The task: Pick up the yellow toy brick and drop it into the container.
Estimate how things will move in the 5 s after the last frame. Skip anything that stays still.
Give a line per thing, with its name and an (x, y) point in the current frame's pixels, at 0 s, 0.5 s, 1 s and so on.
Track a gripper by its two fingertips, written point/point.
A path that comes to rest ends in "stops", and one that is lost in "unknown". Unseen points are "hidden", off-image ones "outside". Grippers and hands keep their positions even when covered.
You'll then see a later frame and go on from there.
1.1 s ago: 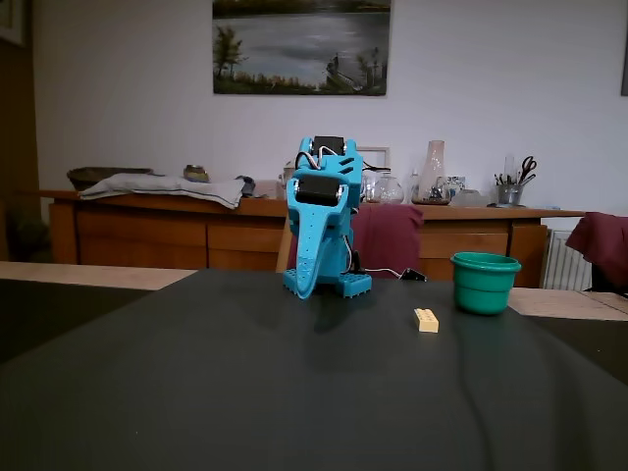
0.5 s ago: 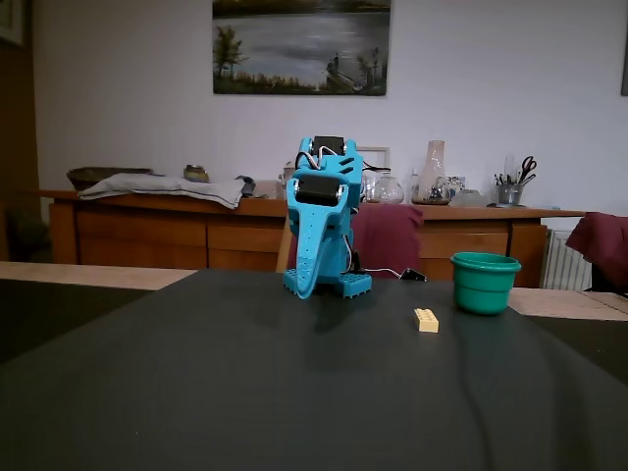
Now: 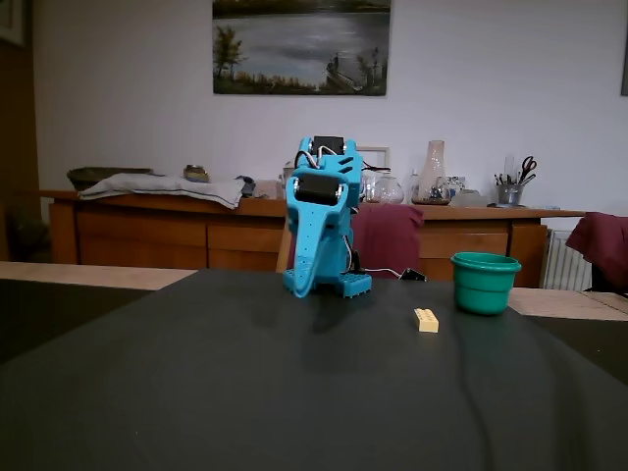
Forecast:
yellow toy brick: (426, 320) (426, 320) (426, 320) (426, 320) (426, 320) (447, 289) (468, 257) (490, 226) (501, 226) (499, 226) hidden
gripper: (301, 292)/(301, 292) (368, 232)/(368, 232) (408, 275)/(408, 275) (423, 305)/(426, 305) (417, 315)/(449, 318) (409, 328)/(437, 330) (419, 297)/(428, 298) (480, 230)/(488, 230) (492, 230)/(499, 229) (490, 230)/(501, 229) (501, 222)/(502, 222)

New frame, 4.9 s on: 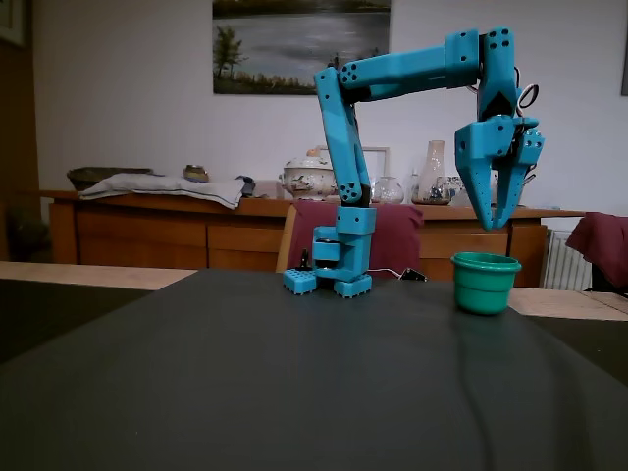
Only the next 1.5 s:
gripper: (491, 229)/(493, 229) (468, 79)/(469, 78) (311, 151)/(311, 151) (305, 291)/(305, 291)

